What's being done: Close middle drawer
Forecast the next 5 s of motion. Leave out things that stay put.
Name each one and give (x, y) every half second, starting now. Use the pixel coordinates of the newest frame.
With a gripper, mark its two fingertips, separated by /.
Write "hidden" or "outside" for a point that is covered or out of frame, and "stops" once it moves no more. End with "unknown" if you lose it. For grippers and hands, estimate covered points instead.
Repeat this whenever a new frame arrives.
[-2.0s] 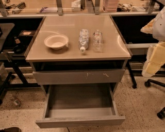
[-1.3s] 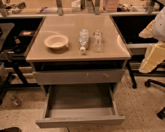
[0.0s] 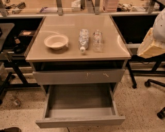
robot gripper: (138, 52)/(138, 55) (134, 66)/(134, 70) (129, 89)/(130, 94) (126, 106)/(127, 110) (124, 112)/(125, 117) (115, 127)/(116, 128) (108, 131)/(109, 131) (106, 131)/(107, 131) (101, 131)/(102, 131) (97, 131)/(98, 131) (93, 131)/(95, 131)

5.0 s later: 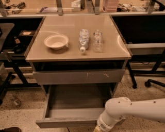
gray wooden drawer: (80, 104) (80, 104) (80, 103) (80, 102) (80, 101) (80, 99) stops
robot gripper: (93, 131)/(95, 131) (93, 128)/(94, 130) (92, 123)/(94, 126) (91, 119)/(93, 122) (90, 116)/(93, 119) (89, 109)/(91, 112) (87, 99)/(89, 102) (91, 101)/(93, 104) (97, 107)/(99, 110) (99, 116)/(101, 119) (100, 119)/(102, 122)

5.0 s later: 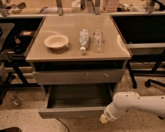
gray wooden drawer: (80, 99) (80, 99) (80, 99) (80, 98) (80, 96) (80, 94) (79, 92) (79, 91) (79, 89) (79, 87) (79, 87)
robot gripper: (100, 119)/(102, 122) (98, 121)/(99, 124) (95, 120)/(97, 123) (94, 115)/(96, 118) (93, 111)/(94, 113) (90, 107)/(91, 110) (87, 104)/(88, 106) (87, 101)/(88, 104) (88, 96)/(89, 98) (88, 93)/(89, 96) (95, 97)/(96, 100)

